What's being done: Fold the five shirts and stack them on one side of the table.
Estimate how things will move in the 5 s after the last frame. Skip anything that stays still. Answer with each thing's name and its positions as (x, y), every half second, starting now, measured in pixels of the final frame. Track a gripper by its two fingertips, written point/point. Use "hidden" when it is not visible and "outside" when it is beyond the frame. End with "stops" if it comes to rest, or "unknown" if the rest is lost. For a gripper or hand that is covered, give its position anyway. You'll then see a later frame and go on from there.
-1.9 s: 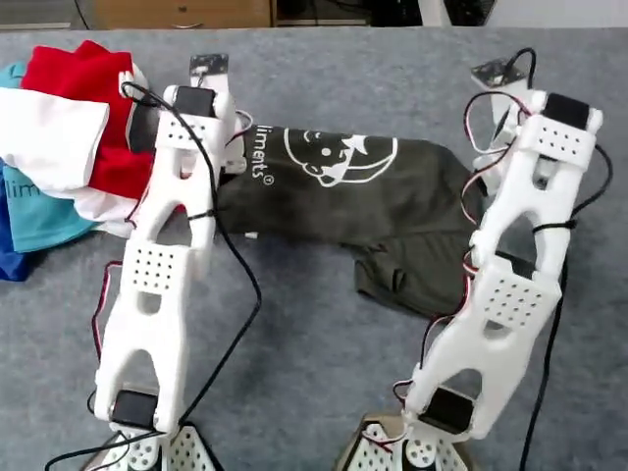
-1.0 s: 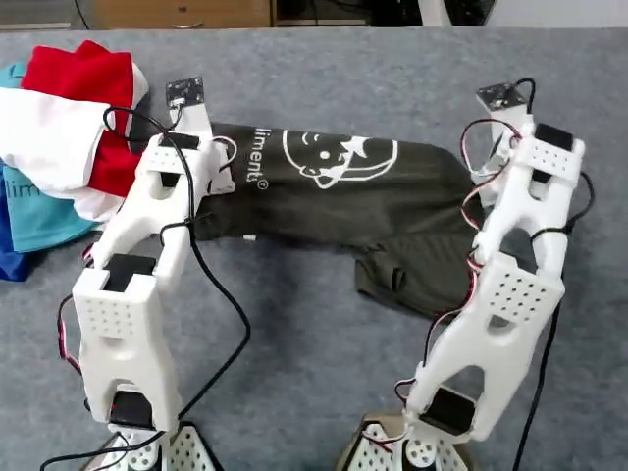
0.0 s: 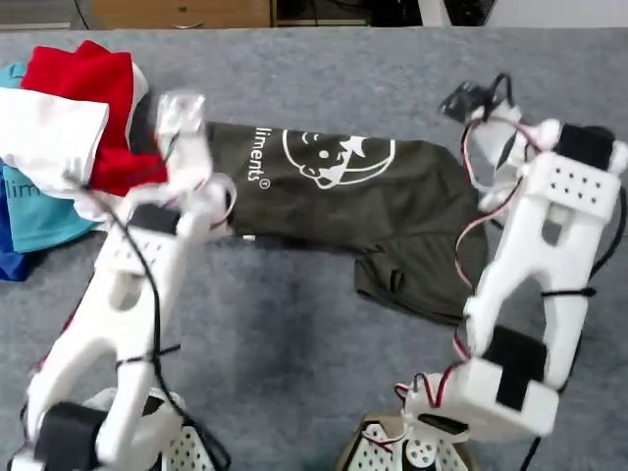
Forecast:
left gripper: (184, 224)/(198, 222) (165, 257)/(175, 255) stops
right gripper: (515, 200)/(498, 209) (457, 265)/(446, 281) (422, 260)/(411, 284) (410, 267)/(401, 289) (396, 269)/(391, 283) (405, 263)/(400, 279) (411, 264)/(406, 283) (408, 282)/(403, 311) (407, 285)/(404, 311) (407, 279)/(406, 287) (407, 248)/(407, 256)

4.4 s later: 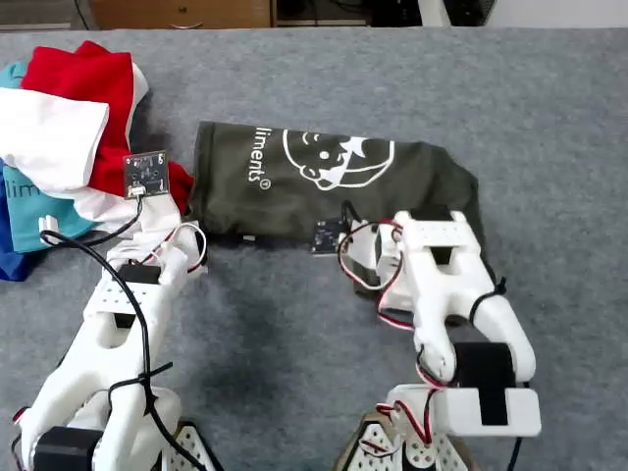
dark green shirt: (349, 200) (345, 196) (341, 192) (337, 189) (334, 187) stops
right gripper: (407, 285)/(406, 293) (407, 254)/(407, 263) (407, 224)/(407, 232) (408, 195)/(408, 202) (411, 170)/(410, 178) (422, 151)/(420, 162) (446, 176)/(441, 193) (428, 218)/(423, 231) (443, 181)/(437, 192) (447, 164)/(442, 174) (447, 172)/(439, 181)

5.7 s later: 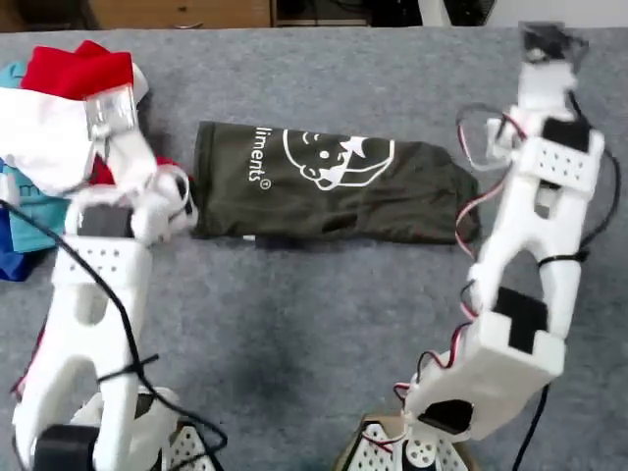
dark green shirt: (332, 185) (332, 185) (332, 185) (332, 185) (332, 185) (332, 184) (339, 184) (351, 186) (374, 187) (398, 189) (404, 190)
left gripper: (155, 222)/(171, 217) (178, 179)/(207, 174) (173, 160)/(206, 158) (178, 161)/(206, 161) (190, 165)/(205, 165) (194, 164)/(202, 164) (215, 165)/(221, 165) (249, 168)/(255, 168) (317, 177)/(323, 178) (388, 186)/(394, 188) (415, 184)/(422, 185)
right gripper: (523, 163)/(510, 162) (527, 178)/(515, 175) (530, 180)/(518, 177) (530, 180)/(518, 177) (530, 180)/(518, 177) (530, 180)/(518, 177) (544, 183)/(533, 180) (568, 190)/(557, 184) (595, 201)/(585, 194) (608, 210)/(598, 203) (608, 210)/(598, 203)

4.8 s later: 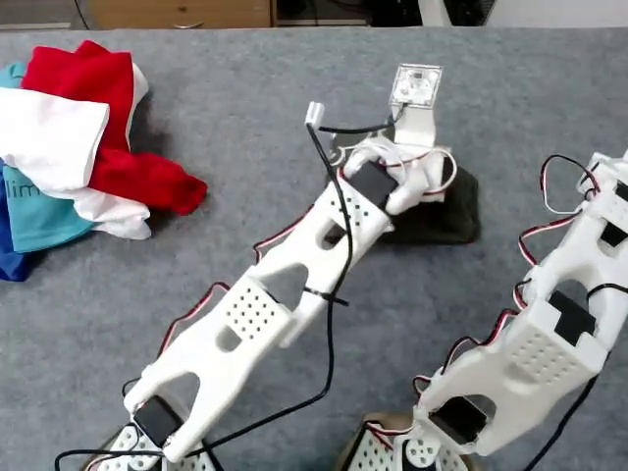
left gripper: (406, 183)/(412, 184) (428, 185)/(436, 186) (413, 163)/(435, 159) (241, 110)/(263, 104) (243, 174)/(263, 170) (244, 238)/(262, 235) (245, 237)/(263, 234) (246, 236)/(264, 233) (246, 235)/(264, 233) (249, 218)/(267, 214) (303, 168)/(319, 164)
right gripper: (608, 210)/(598, 203) (608, 210)/(598, 203) (608, 210)/(598, 203) (553, 159)/(534, 155) (492, 157)/(478, 157) (430, 155)/(423, 158) (493, 152)/(480, 152) (470, 149)/(458, 151) (480, 150)/(468, 151) (521, 145)/(508, 145) (530, 170)/(513, 171)

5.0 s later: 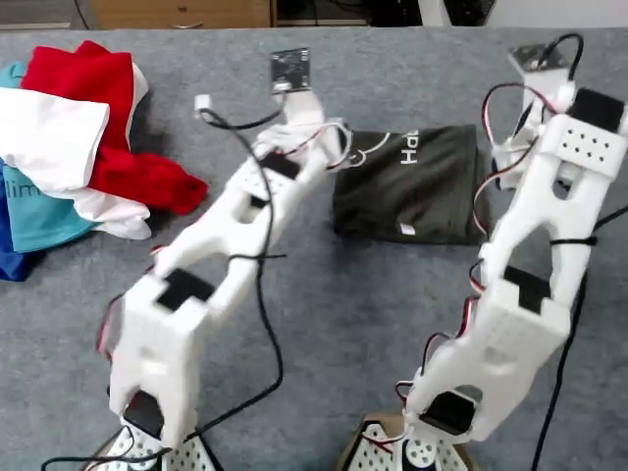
dark green shirt: (409, 185) (409, 185) (409, 185) (414, 189) (418, 190) (419, 190) (419, 190) (418, 190) (423, 188) (481, 182) (496, 184)
left gripper: (309, 164)/(325, 160) (333, 165)/(344, 162) (341, 163)/(350, 161) (341, 163)/(349, 161) (341, 164)/(349, 162) (323, 146)/(332, 145) (257, 118)/(266, 117) (163, 117)/(174, 114) (68, 141)/(81, 135) (9, 186)/(29, 169) (4, 191)/(32, 168)
right gripper: (530, 173)/(512, 175) (534, 217)/(514, 220) (503, 205)/(481, 212) (493, 209)/(476, 215) (512, 206)/(494, 211) (525, 199)/(499, 202) (507, 204)/(475, 204) (481, 207)/(460, 206) (489, 197)/(482, 195) (557, 195)/(551, 194) (588, 201)/(570, 198)

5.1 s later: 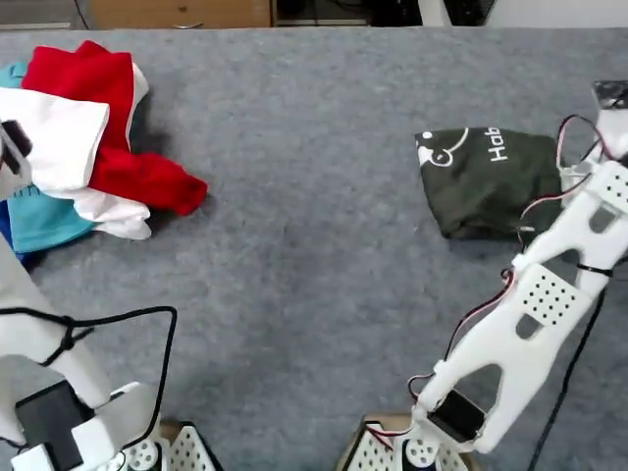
white shirt: (69, 155) (69, 155) (66, 162) (178, 186) (285, 242) (336, 299) (321, 293) stops
red shirt: (108, 131) (108, 131) (106, 132) (161, 129) (195, 128) (196, 130) (196, 130) (177, 133) (131, 143) (85, 152) (84, 152)
left gripper: (4, 190)/(33, 167) (10, 165)/(39, 143) (29, 157)/(35, 153) (166, 170)/(173, 168) (286, 217)/(307, 216) (266, 226)/(307, 217) (156, 160)/(187, 144) (140, 158)/(153, 151) (83, 147)/(95, 140) (25, 136)/(37, 129) (10, 128)/(33, 111)
right gripper: (591, 202)/(571, 198) outside outside outside outside (570, 209)/(554, 209) (477, 202)/(462, 210) (441, 209)/(426, 220) (407, 214)/(390, 228) (373, 219)/(354, 236) (350, 233)/(332, 249)

